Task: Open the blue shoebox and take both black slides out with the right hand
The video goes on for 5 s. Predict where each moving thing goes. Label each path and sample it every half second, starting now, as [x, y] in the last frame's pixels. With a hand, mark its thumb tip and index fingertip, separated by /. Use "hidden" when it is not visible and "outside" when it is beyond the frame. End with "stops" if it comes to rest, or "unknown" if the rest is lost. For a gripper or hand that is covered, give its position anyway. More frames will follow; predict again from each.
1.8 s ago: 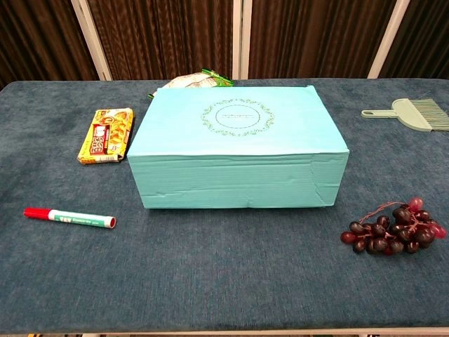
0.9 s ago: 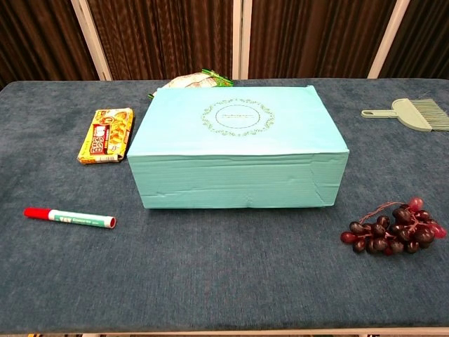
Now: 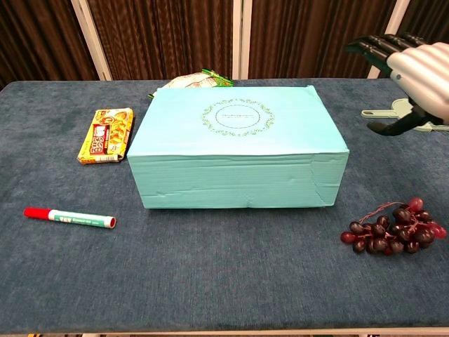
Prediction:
blue shoebox: [238, 146] [238, 146] [227, 147] [218, 149] [218, 149] [218, 149] [218, 149] [214, 148] [209, 145] [214, 126] [224, 111]
right robot hand: [368, 125]/[345, 48] [345, 141]/[315, 61] [328, 152]/[295, 65] [316, 166]/[280, 74] [335, 153]/[297, 73] [333, 146]/[295, 72] [318, 147]/[282, 74] [309, 145]/[275, 78] [310, 138]/[287, 91] [324, 120]/[320, 88] [320, 90]/[328, 95]

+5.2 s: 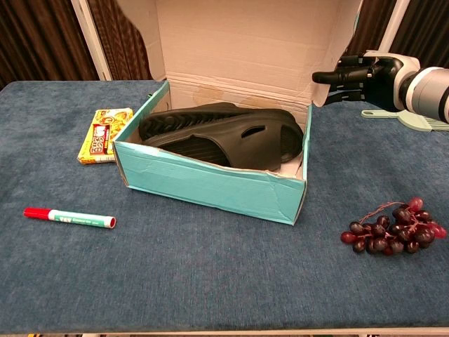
blue shoebox: [228, 109] [229, 111] [227, 135] [227, 136] stops
black slide sandal: [225, 144] [223, 145] [227, 146] [226, 149] [226, 149] [226, 149] [226, 149] [226, 153] stops
right robot hand: [313, 77]/[323, 104] [317, 36]/[319, 66] [366, 20]/[373, 46] [356, 7]/[375, 0] [293, 81]/[278, 46] [272, 133]/[246, 81] [264, 152]/[239, 100] [258, 165]/[232, 113] [252, 166]/[228, 124] [252, 162]/[232, 129] [249, 157]/[234, 131]

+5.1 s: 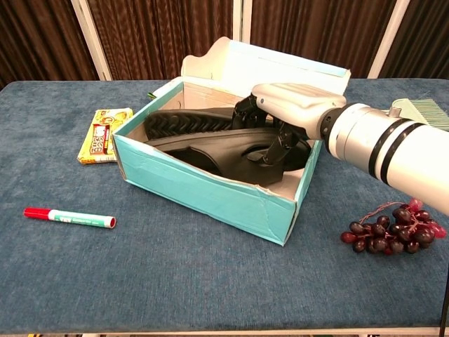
blue shoebox: [228, 139] [241, 143] stops
black slide sandal: [229, 156] [231, 147] [243, 79] [342, 33] [419, 72] [424, 113] [444, 162] [448, 171] stops
black slide sandal: [224, 131] [235, 130] [238, 140] stops
right robot hand: [248, 157]/[234, 131] [250, 147]/[239, 123] [263, 78]/[258, 53] [312, 14]/[302, 0] outside outside outside outside [384, 101]/[370, 44] [273, 100]/[254, 40] [228, 126]/[211, 73]

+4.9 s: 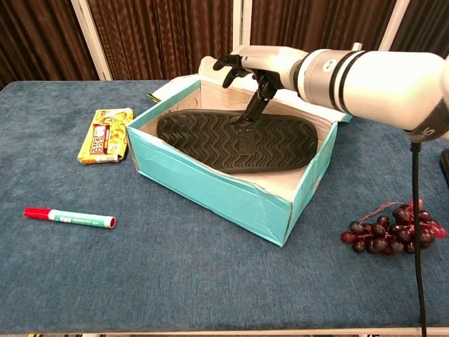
black slide sandal: [237, 141] [234, 141] [233, 141] [233, 142] [234, 143] [237, 147] [239, 139] [250, 87] [351, 25] [446, 48] [448, 93]
right robot hand: [231, 121]/[214, 68] [218, 142]/[201, 92] [216, 133]/[199, 94] [208, 137]/[191, 103] [210, 137]/[194, 103] [213, 147]/[201, 121] [211, 132]/[203, 109] [218, 79]/[213, 53] [309, 8]/[298, 0] [435, 32]/[442, 0] outside

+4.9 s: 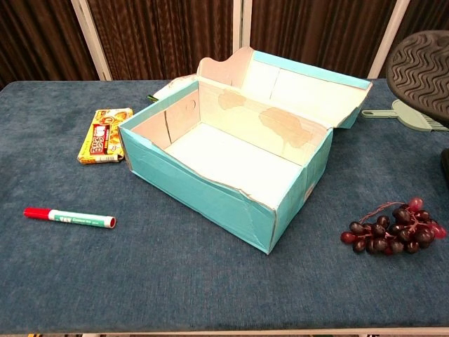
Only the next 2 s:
black slide sandal: [448, 88] [445, 115] [435, 145] [431, 165] [431, 169]
right robot hand: outside [432, 118]/[445, 81] [430, 129]/[438, 84] [434, 105]/[443, 62] outside

